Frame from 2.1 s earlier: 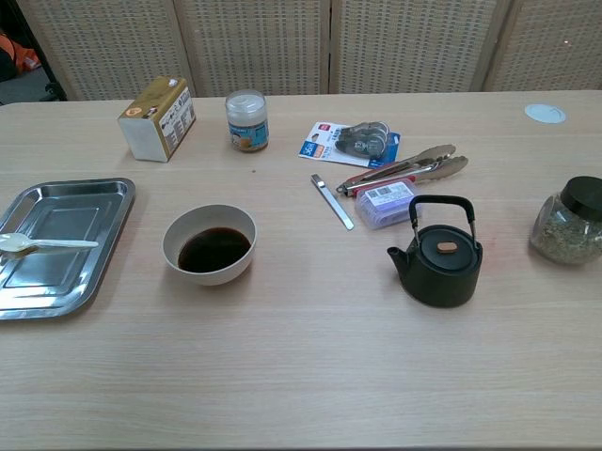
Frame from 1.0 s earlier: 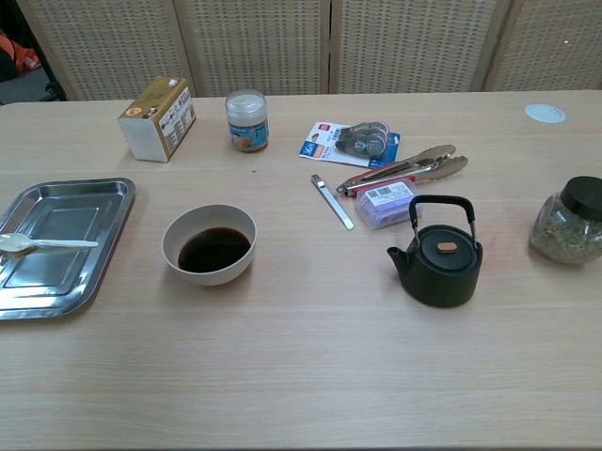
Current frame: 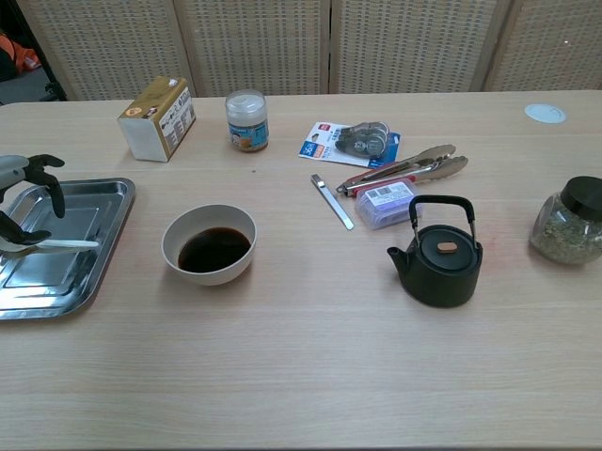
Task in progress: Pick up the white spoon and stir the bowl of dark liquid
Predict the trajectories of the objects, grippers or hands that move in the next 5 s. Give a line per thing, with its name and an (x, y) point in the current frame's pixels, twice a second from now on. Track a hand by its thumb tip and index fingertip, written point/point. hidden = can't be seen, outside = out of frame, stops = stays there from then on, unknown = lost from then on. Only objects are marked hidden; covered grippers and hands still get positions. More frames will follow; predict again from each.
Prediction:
white plastic spoon: (39, 243) (39, 243) (39, 243) (39, 243) (39, 243) (39, 243) (39, 242) (39, 236) (43, 228) (46, 215) (53, 203)
five-fingered robot hand: (49, 234)/(60, 215) (64, 242)/(73, 225) (72, 247)/(80, 232) (81, 250)/(90, 237) (84, 248)/(91, 238) (84, 248)/(91, 238) (84, 248)/(90, 239) (81, 241)/(85, 233) (76, 227)/(81, 218) (67, 210)/(72, 200) (69, 194)/(73, 183)

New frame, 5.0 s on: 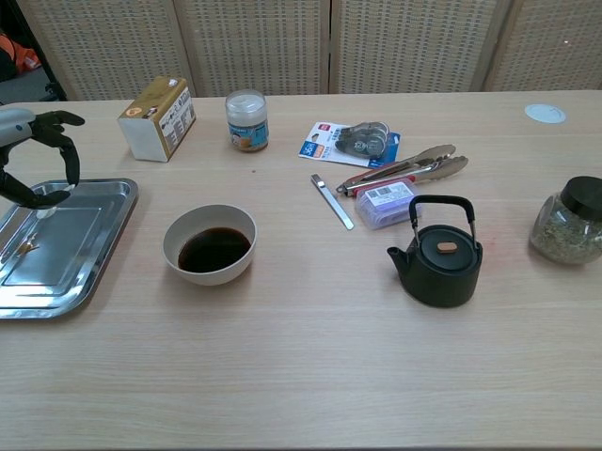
white plastic spoon: (53, 203) (118, 186) (186, 187) (214, 204) (230, 214) (242, 228) (239, 234) (227, 232) (235, 227) (243, 234) (226, 236)
five-fingered robot hand: (69, 194)/(73, 183) (111, 162)/(116, 152) (173, 160)/(177, 149) (205, 178)/(208, 167) (225, 190)/(228, 180) (239, 205)/(243, 195) (234, 216)/(238, 205) (219, 212)/(221, 202) (234, 204)/(237, 195) (241, 215)/(245, 206) (220, 215)/(223, 205)

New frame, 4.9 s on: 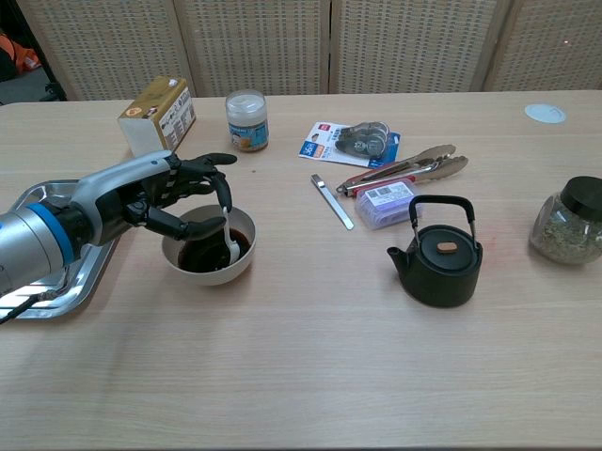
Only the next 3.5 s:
white plastic spoon: (229, 240) (226, 227) (238, 228) (239, 236) (209, 231) (236, 228) (239, 237) (242, 252)
five-fingered robot hand: (225, 220)/(228, 210) (222, 203)/(225, 194) (239, 207)/(243, 198) (241, 222)/(245, 212) (211, 209)/(214, 199) (243, 207)/(245, 197) (247, 219)/(251, 209) (242, 210)/(247, 140)

